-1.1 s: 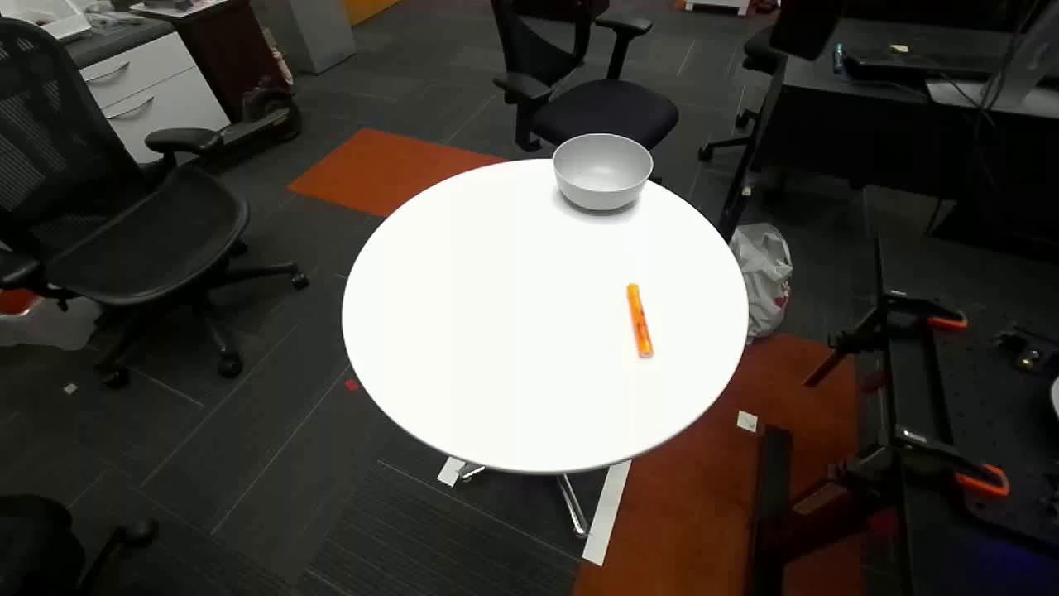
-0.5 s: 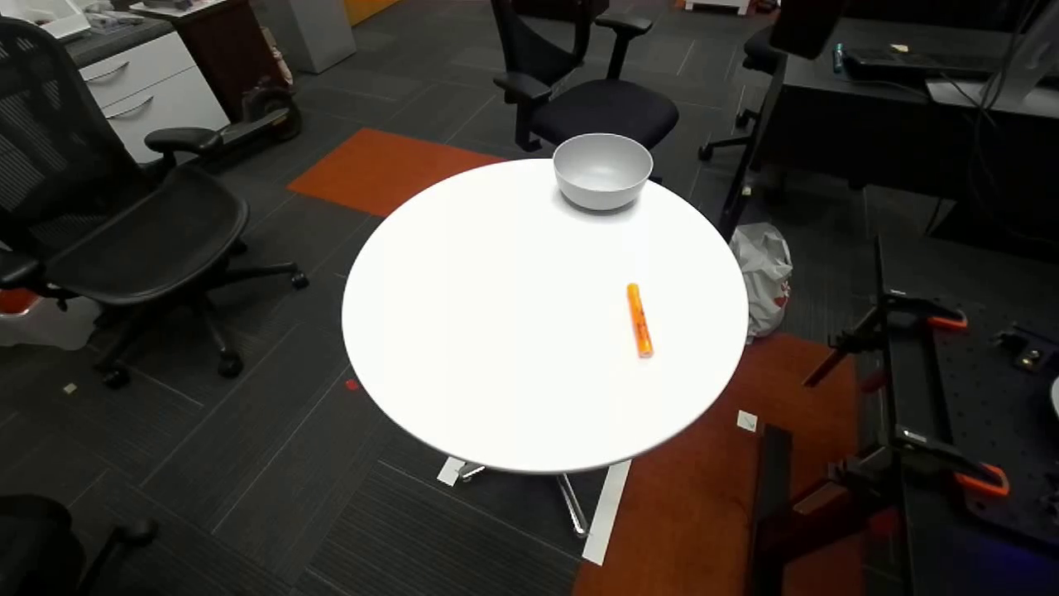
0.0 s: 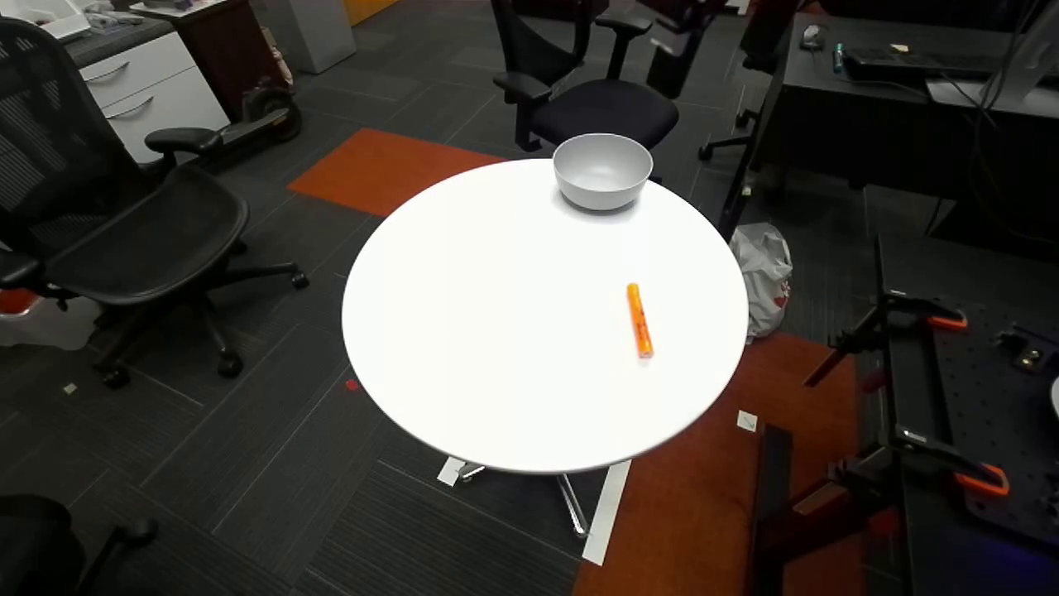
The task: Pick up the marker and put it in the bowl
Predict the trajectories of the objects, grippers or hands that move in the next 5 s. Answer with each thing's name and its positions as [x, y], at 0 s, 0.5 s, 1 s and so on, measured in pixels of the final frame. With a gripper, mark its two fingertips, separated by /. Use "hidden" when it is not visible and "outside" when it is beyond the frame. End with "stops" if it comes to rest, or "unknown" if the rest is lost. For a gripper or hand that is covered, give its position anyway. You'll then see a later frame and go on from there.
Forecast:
orange marker: [640, 320] [640, 320] [640, 320] [640, 320] [640, 320] [640, 320] [640, 320] [638, 320] [623, 319] [617, 288] [601, 190]
gripper: [745, 50]/[662, 85] [687, 149]/[607, 169] [676, 225]/[607, 245] [651, 264]/[587, 275] [654, 274]/[592, 281] [661, 289]/[600, 296] [656, 298]/[596, 304] [649, 311]/[604, 316] [628, 311]/[612, 313] [621, 287]/[605, 289] [606, 182]/[589, 181]

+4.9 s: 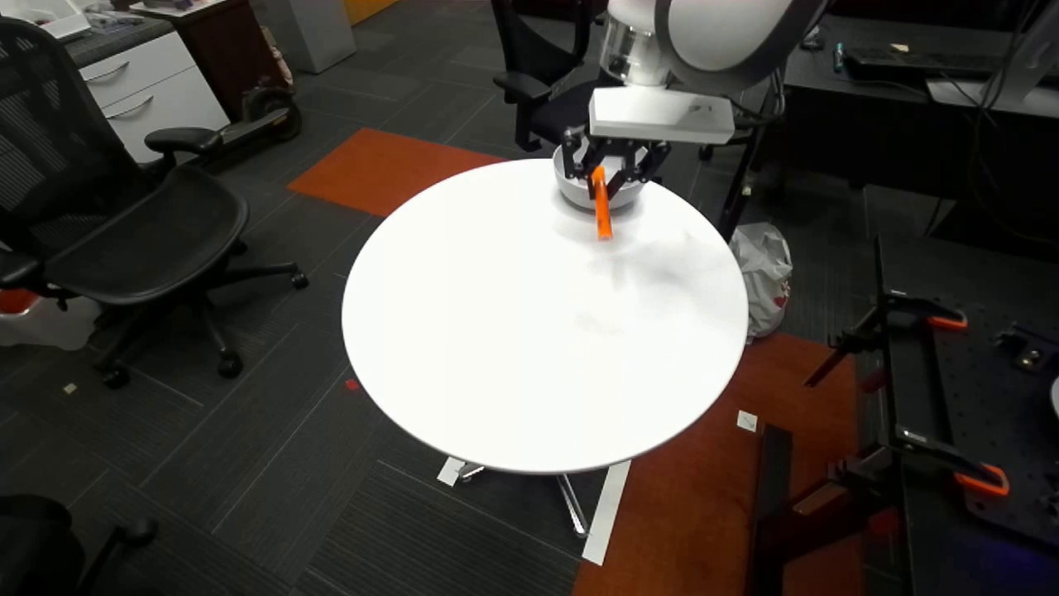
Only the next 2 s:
orange marker: [602, 202] [593, 115] [596, 111] [592, 176] [587, 182]
gripper: [606, 197]/[590, 197] [601, 109]/[584, 106] [603, 109]/[588, 107] [613, 123]/[588, 122] [626, 123]/[574, 123]

